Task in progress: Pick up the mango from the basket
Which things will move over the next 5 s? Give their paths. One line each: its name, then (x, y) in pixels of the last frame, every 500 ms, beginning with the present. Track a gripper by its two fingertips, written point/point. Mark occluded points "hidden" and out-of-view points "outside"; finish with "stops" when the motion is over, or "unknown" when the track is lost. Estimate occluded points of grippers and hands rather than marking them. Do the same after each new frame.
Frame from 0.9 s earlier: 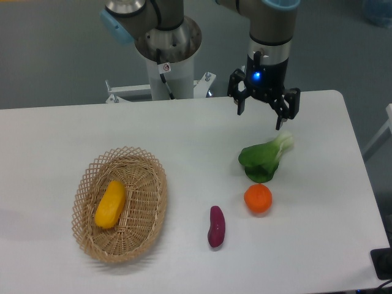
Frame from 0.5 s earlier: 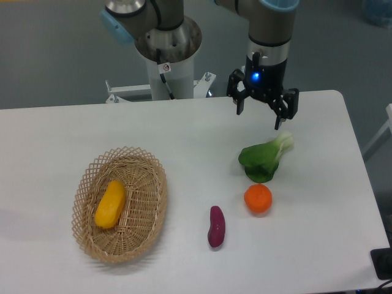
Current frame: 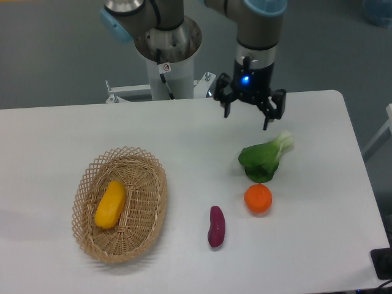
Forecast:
yellow mango: (110, 204) (110, 204) (110, 204) (110, 204) (110, 204) (110, 204) (109, 205) (108, 205) (149, 198) (189, 191) (231, 181)
gripper: (267, 125)/(231, 114) (225, 146)/(189, 135) (167, 184)/(132, 175) (131, 200)/(98, 190) (123, 205)/(91, 195) (121, 208)/(91, 197) (122, 208)/(96, 200) (117, 209)/(101, 204) (127, 214)/(110, 210) (184, 203)/(166, 199) (242, 183)/(223, 178)

